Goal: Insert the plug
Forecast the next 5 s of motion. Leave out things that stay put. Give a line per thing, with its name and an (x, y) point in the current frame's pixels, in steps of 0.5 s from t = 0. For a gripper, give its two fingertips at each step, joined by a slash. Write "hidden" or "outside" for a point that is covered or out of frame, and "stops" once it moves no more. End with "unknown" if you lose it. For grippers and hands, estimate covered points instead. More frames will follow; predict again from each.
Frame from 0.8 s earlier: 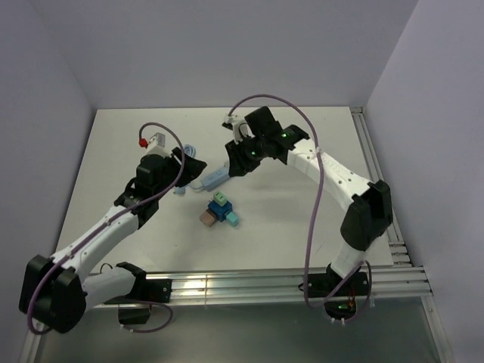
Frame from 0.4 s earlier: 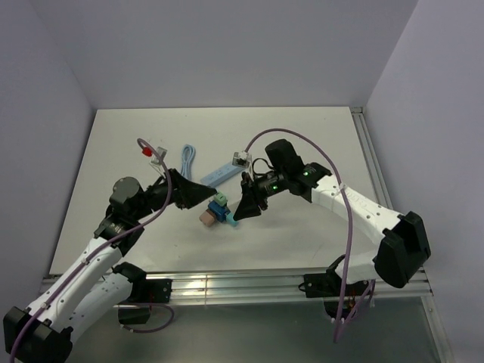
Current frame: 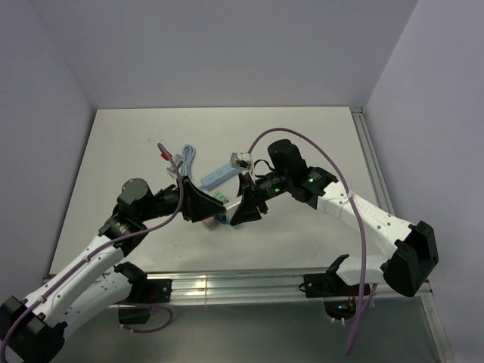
white plug adapter: (234, 207) (230, 209) (229, 209) (230, 210) (230, 209) (228, 196) (230, 176) (227, 169) (225, 164) (230, 165) (249, 160)
robot's left gripper: (222, 204)/(225, 208) (228, 211)/(229, 214) (224, 209)/(226, 212) (224, 208)/(226, 212) (226, 211)/(227, 215) (204, 195)/(215, 196) (194, 194)/(198, 193) (200, 186)/(200, 186) (202, 176)/(202, 176) (207, 176)/(207, 176) (210, 175)/(210, 175)
robot's right gripper: (230, 223)/(229, 216) (227, 226)/(225, 220) (228, 226)/(226, 218) (232, 219)/(231, 211) (234, 219)/(231, 214) (230, 199)/(233, 194) (228, 178)/(234, 175) (222, 167)/(230, 164) (218, 166)/(225, 163) (222, 169)/(229, 166) (249, 164)/(255, 161)

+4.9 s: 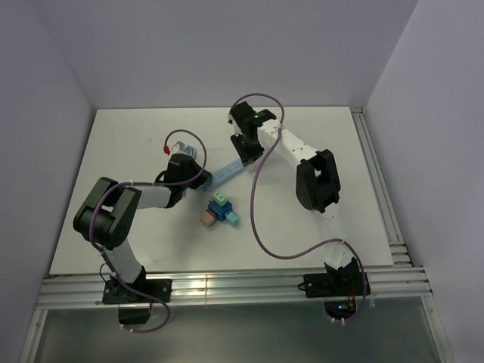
white plug adapter: (249, 160) (248, 159) (245, 159) (244, 161) (244, 164) stops
robot's left gripper: (210, 175)/(210, 175) (213, 174)/(213, 174) (214, 174)/(214, 174) (214, 174)/(214, 174) (214, 174)/(214, 174) (214, 174)/(214, 174) (214, 174)/(214, 174) (214, 174)/(214, 174) (211, 177)/(211, 177) (197, 169)/(209, 163) (196, 174)/(210, 167)
robot's right gripper: (244, 166)/(251, 163) (246, 163)/(252, 160) (241, 163)/(248, 160) (240, 165)/(246, 162) (240, 167)/(246, 164) (238, 170)/(244, 166) (238, 171)/(244, 167) (237, 171)/(243, 167) (235, 170)/(243, 166) (224, 163)/(243, 155) (244, 159)/(269, 154)

